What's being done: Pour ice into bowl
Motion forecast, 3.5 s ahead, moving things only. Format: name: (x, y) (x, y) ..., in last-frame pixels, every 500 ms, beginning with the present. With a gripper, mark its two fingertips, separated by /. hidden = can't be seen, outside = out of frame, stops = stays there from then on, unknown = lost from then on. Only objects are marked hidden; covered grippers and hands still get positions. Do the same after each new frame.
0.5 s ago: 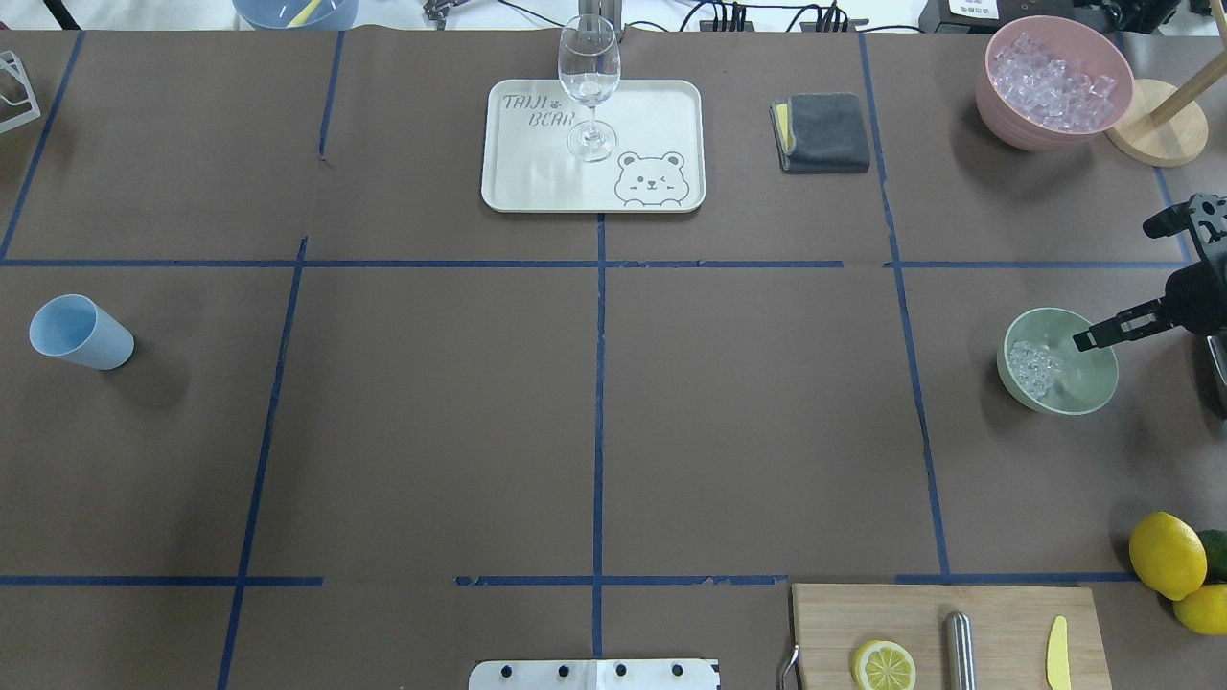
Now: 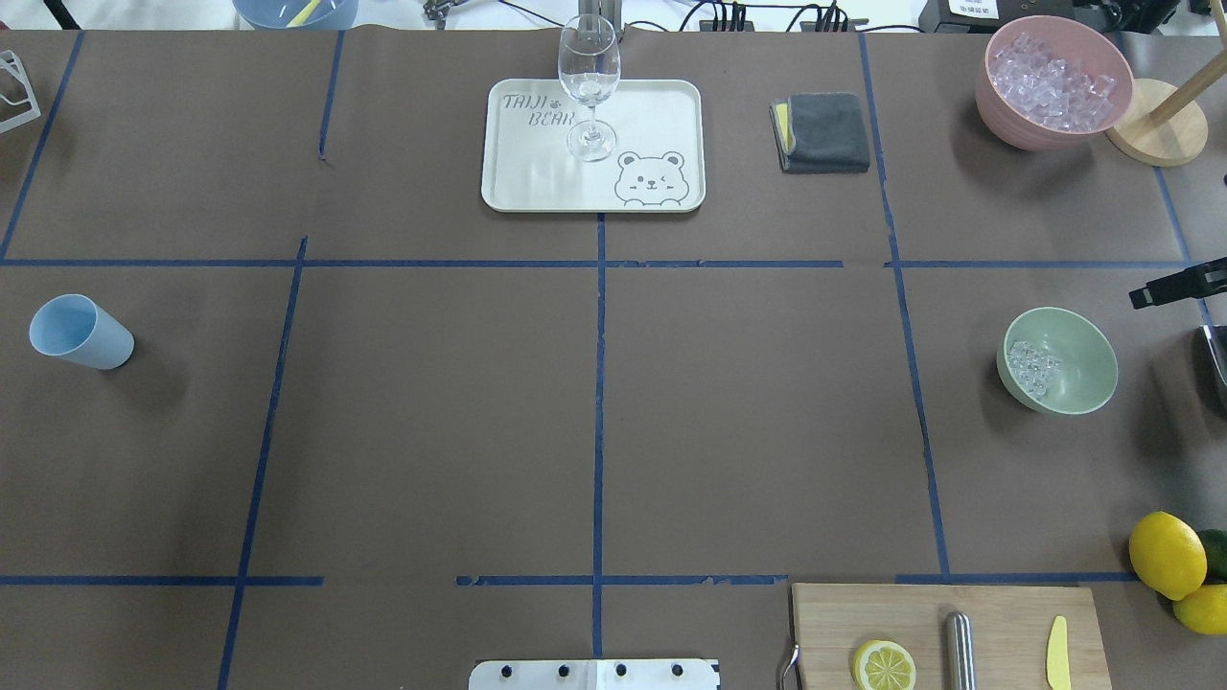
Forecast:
robot's right gripper: (1126, 303)/(1178, 290) outside outside outside outside outside stops

